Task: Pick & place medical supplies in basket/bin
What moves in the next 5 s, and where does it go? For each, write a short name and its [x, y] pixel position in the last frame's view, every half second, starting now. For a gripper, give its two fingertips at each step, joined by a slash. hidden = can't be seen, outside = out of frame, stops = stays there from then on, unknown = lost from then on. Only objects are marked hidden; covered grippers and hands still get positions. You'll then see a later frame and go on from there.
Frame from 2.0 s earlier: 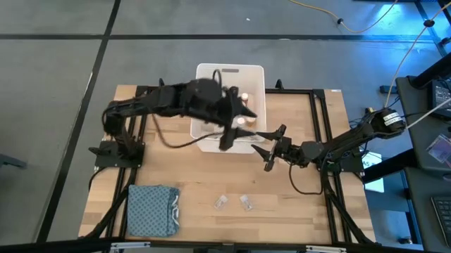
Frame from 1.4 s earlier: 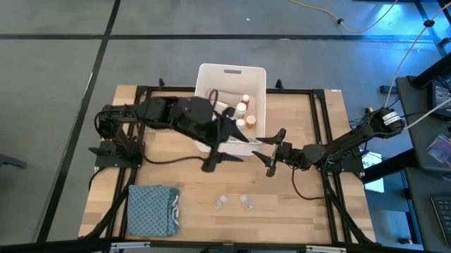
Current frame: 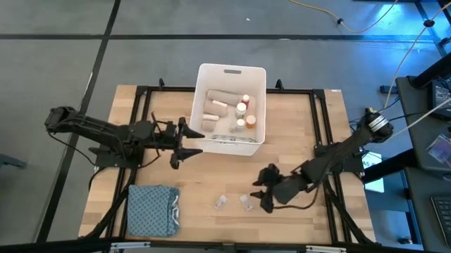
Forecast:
small clear vial: [246, 202] hidden hidden hidden hidden hidden hidden [274, 176] [276, 168] [278, 160] [280, 152]
robot's right gripper: [251, 194]/[253, 184] [243, 206]/[246, 197] [242, 203]/[248, 190] [242, 201]/[248, 189] [245, 199]/[249, 190] [239, 202]/[242, 195] [254, 185]/[257, 177] [263, 178]/[266, 171] [267, 167]/[270, 161] [275, 151]/[279, 146] [275, 143]/[280, 140]

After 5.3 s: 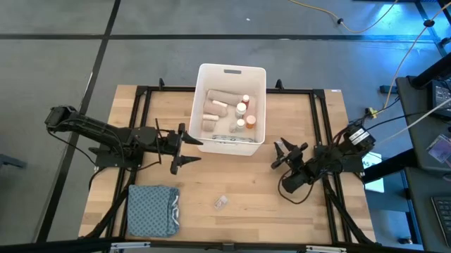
small clear vial: [282, 147] [279, 147] [275, 149] [273, 150] [272, 151] [272, 154] [269, 165] [266, 180] [257, 176] [250, 167] [245, 165]
robot's left gripper: [204, 145]/[201, 158] [204, 145]/[201, 158] [204, 145]/[201, 159] [204, 145]/[201, 159] [204, 145]/[201, 159] [204, 145]/[201, 159] [204, 145]/[201, 158] [204, 145]/[202, 160] [227, 152]/[224, 167] [239, 163]/[237, 178] [241, 159]/[239, 175]
robot's right gripper: [275, 142]/[280, 138] [273, 142]/[278, 139] [269, 146]/[275, 142] [266, 149]/[274, 143] [264, 151]/[271, 146] [266, 150]/[270, 147] [261, 165]/[264, 161] [262, 184]/[260, 181] [246, 181]/[246, 175] [241, 174]/[241, 168] [236, 171]/[236, 166]

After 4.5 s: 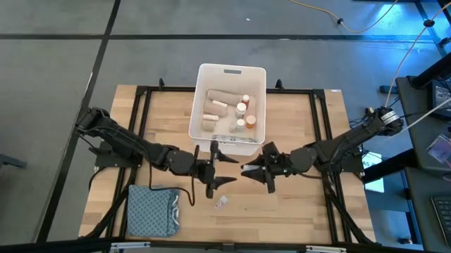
small clear vial: [250, 167] [245, 165] [242, 162] [242, 164] [243, 165] [243, 162] [237, 140] [228, 98] [228, 86] hidden hidden
robot's left gripper: [239, 163]/[237, 178] [241, 159]/[239, 175] [241, 159]/[239, 175] [243, 160]/[241, 172] [243, 162]/[241, 170] [242, 161]/[241, 169] [234, 139]/[235, 147] [222, 96]/[224, 102] [226, 80]/[228, 86] [229, 89]/[230, 94] [229, 98]/[230, 103]
robot's right gripper: [241, 174]/[241, 168] [236, 171]/[236, 166] [234, 168]/[233, 163] [234, 170]/[233, 164] [234, 171]/[233, 165] [240, 179]/[236, 163] [254, 157]/[254, 140] [268, 120]/[277, 106] [271, 101]/[282, 95] [273, 99]/[285, 95] [276, 94]/[288, 92]

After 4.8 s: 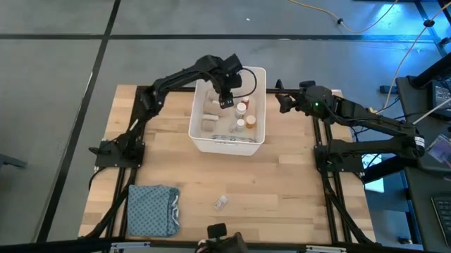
robot's left gripper: [228, 95]/[229, 100] [229, 101]/[231, 106] [231, 103]/[232, 108] [231, 102]/[232, 109] [227, 78]/[229, 86] [212, 80]/[213, 87] [192, 92]/[192, 99] [184, 94]/[183, 102] [182, 97]/[181, 105] stops
robot's right gripper: [276, 95]/[288, 92] [276, 94]/[288, 92] [276, 94]/[288, 92] [275, 95]/[287, 92] [275, 94]/[287, 92] [263, 114]/[269, 101] [236, 168]/[234, 147] [235, 206]/[236, 188] [222, 216]/[221, 200] [226, 210]/[223, 195] [229, 204]/[224, 190]

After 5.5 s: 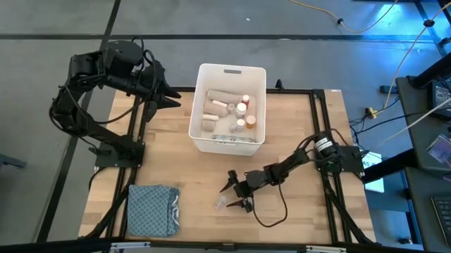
small clear vial: [221, 202] [221, 202] [221, 201] [221, 200] [223, 171] [236, 116] hidden hidden hidden hidden hidden
robot's left gripper: [181, 98]/[180, 105] [181, 98]/[181, 105] [181, 98]/[180, 105] [181, 98]/[180, 105] [181, 97]/[180, 105] [177, 85]/[179, 93] [170, 86]/[171, 94] [170, 86]/[171, 94] [170, 86]/[171, 94] [172, 87]/[174, 95] [181, 89]/[182, 97]
robot's right gripper: [226, 206]/[220, 192] [224, 209]/[218, 197] [223, 207]/[219, 197] [222, 204]/[219, 198] [224, 180]/[223, 175] [235, 122]/[239, 116] [236, 104]/[240, 100] [243, 111]/[247, 109] [241, 109]/[245, 106] [247, 106]/[249, 101] [245, 113]/[247, 108]

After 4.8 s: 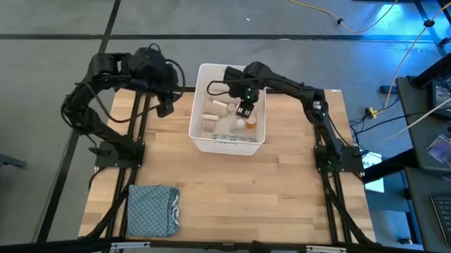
robot's right gripper: [247, 109]/[249, 104] [243, 118]/[245, 114] [249, 127]/[253, 123] [246, 121]/[250, 117] [250, 118]/[254, 114] [250, 121]/[254, 117] [250, 122]/[254, 118] [250, 123]/[253, 118] [250, 124]/[254, 118] [244, 122]/[250, 115] [242, 104]/[248, 97]

